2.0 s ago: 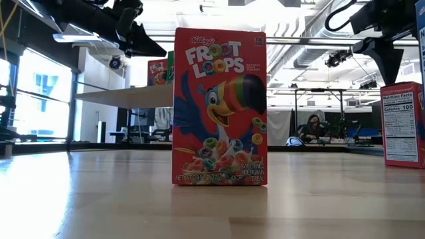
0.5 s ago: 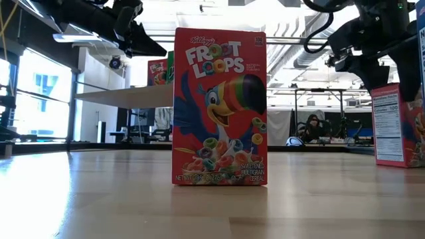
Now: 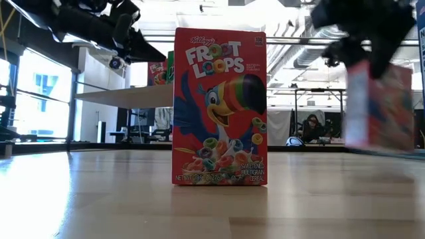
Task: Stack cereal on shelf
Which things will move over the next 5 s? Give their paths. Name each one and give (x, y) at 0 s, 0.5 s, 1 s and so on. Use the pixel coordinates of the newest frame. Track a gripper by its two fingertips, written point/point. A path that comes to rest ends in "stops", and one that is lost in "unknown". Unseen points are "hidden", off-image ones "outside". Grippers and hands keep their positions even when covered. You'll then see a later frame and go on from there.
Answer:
red Froot Loops box: (379, 106) (279, 96) (244, 110) hidden hidden hidden hidden hidden hidden hidden hidden
robot's left gripper: (166, 59)/(166, 58) (168, 52)/(168, 51) (168, 49)/(167, 48) (168, 49)/(167, 49) (166, 44)/(166, 43) (167, 45)/(167, 45) (172, 59)/(171, 54) (191, 62)/(187, 50) (199, 74)/(194, 64) (207, 97)/(201, 92) (205, 97)/(200, 95)
robot's right gripper: (373, 82)/(356, 89) (269, 68)/(261, 75) (225, 79)/(221, 85) (210, 65)/(208, 75) (260, 37)/(259, 38) (247, 46)/(247, 46) (268, 66)/(268, 66) (268, 68)/(268, 68) stops

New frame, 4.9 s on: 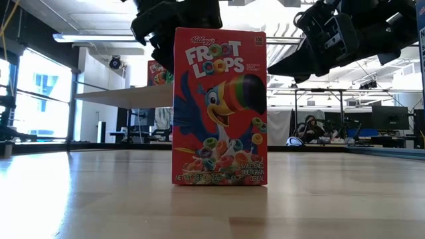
red Froot Loops box: hidden hidden hidden (147, 59) (147, 62) (146, 65) (145, 68) (142, 68) (140, 68) stops
robot's left gripper: (206, 98)/(201, 96) (168, 58)/(158, 53) (137, 25)/(130, 22) (148, 45)/(143, 45) (147, 55)/(142, 56) (148, 54)/(143, 55) (146, 55)/(142, 56) (144, 56)/(139, 57) (145, 55)/(140, 55) (147, 46)/(143, 48) (125, 31)/(126, 31)

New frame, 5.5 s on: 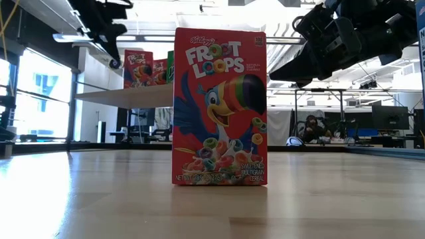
red Froot Loops box: (138, 71) (140, 71) (142, 72) (143, 72) (147, 72) stops
robot's left gripper: (118, 60)/(118, 60) (134, 63)/(134, 63) (131, 55)/(131, 55) (127, 70)/(127, 70) (127, 70)/(127, 70) (139, 74)/(139, 74) (141, 77)/(141, 77) (144, 74)/(144, 74) (158, 52)/(158, 52) (158, 45)/(158, 45) (150, 39)/(149, 38)

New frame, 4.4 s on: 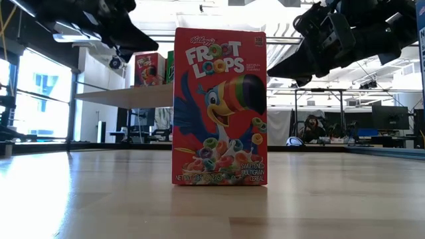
red Froot Loops box: (220, 107) (220, 107) (220, 107) (220, 107) (220, 107) (220, 107) (220, 106) (212, 97) (184, 58) (164, 55) (144, 52)
robot's left gripper: (158, 47)/(158, 47) (150, 43)/(150, 42) (174, 30)/(171, 21) (205, 25)/outside (198, 45)/(202, 10) (201, 44)/(207, 12) (199, 63)/(203, 36) (199, 62)/(196, 50) (164, 12)/(155, 1) (129, 3)/outside (133, 29)/(129, 28)

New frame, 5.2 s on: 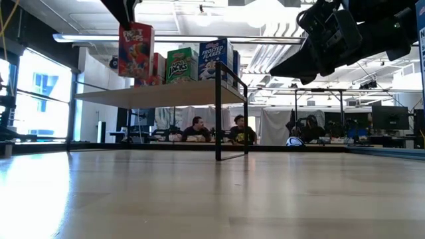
red Froot Loops box: (136, 51) (135, 60) (132, 65) (133, 67) stops
robot's left gripper: (133, 32)/(129, 31) (131, 46)/(126, 46) (130, 46)/(124, 46) (132, 45)/(126, 46) (125, 34)/(122, 32) (117, 61)/(117, 61) (128, 59)/(128, 59) (129, 49)/(129, 49) (119, 36)/(118, 33) outside outside

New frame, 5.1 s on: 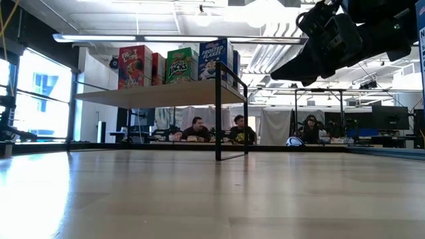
green Apple Jacks box: hidden hidden hidden hidden (48, 51) (105, 49) (150, 52) (162, 60) (179, 64) stops
robot's left gripper: outside outside outside outside (21, 21)/outside (126, 33)/(117, 27) (164, 35)/(156, 32) (169, 40)/(161, 39) (170, 38)/(161, 38) (203, 14)/(202, 13) (205, 42)/(205, 42)

